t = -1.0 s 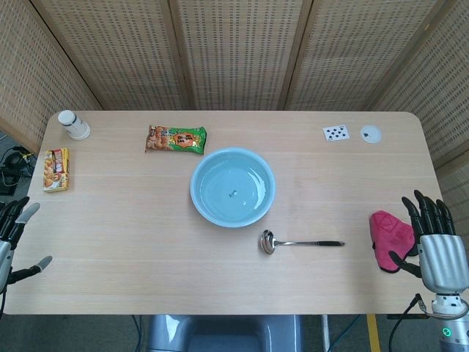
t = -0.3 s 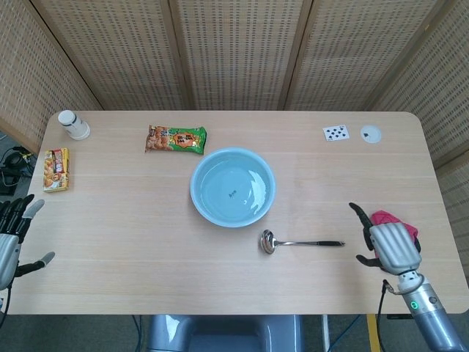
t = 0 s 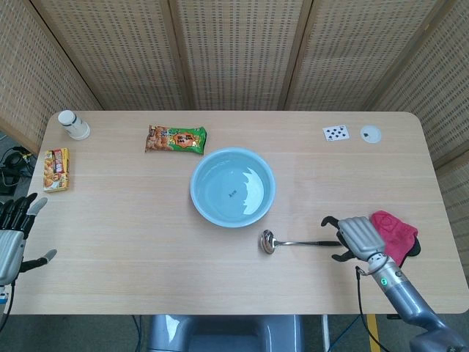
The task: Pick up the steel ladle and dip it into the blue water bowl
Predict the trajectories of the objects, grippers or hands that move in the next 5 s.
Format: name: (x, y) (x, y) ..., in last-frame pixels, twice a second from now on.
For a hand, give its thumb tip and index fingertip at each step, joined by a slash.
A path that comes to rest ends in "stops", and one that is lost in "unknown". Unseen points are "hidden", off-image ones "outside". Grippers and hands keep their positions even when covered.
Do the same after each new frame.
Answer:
steel ladle with black handle: (297, 243) (297, 243) (297, 243) (297, 243) (297, 243) (297, 243) (298, 244) (295, 245) (292, 241) (286, 223) (270, 186)
left robot hand: (56, 251)/(46, 199) (56, 249)/(47, 197) (56, 249)/(47, 197) (56, 250)/(47, 198) (56, 250)/(46, 198) (56, 250)/(46, 198) (56, 250)/(46, 198) (56, 250)/(46, 198) (56, 249)/(45, 197) (54, 247)/(43, 194) (51, 244)/(39, 192)
right robot hand: (333, 257)/(322, 224) (322, 251)/(318, 232) (321, 248)/(319, 234) (322, 248)/(321, 236) (321, 249)/(320, 238) (322, 246)/(321, 240) (323, 246)/(322, 240) (322, 247)/(321, 241) (318, 240)/(317, 233) (314, 219)/(311, 211) (299, 183)/(297, 177)

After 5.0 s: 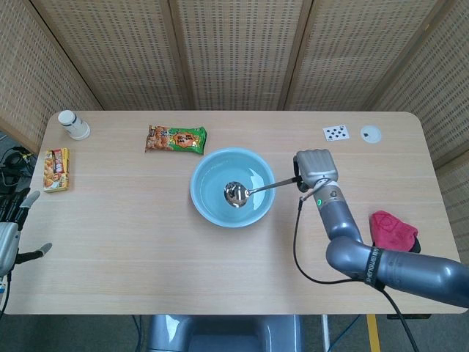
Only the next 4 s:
steel ladle with black handle: (270, 186) (265, 181) (263, 177) (265, 172) (264, 179) (261, 182) (258, 183) (259, 177) (261, 173)
right robot hand: (299, 183)/(297, 177) (286, 176)/(284, 169) (282, 171)/(279, 164) (282, 167)/(279, 160) (279, 172)/(277, 165) (279, 175)/(276, 168) (277, 178)/(275, 172) (279, 174)/(277, 169) (281, 171)/(279, 165)

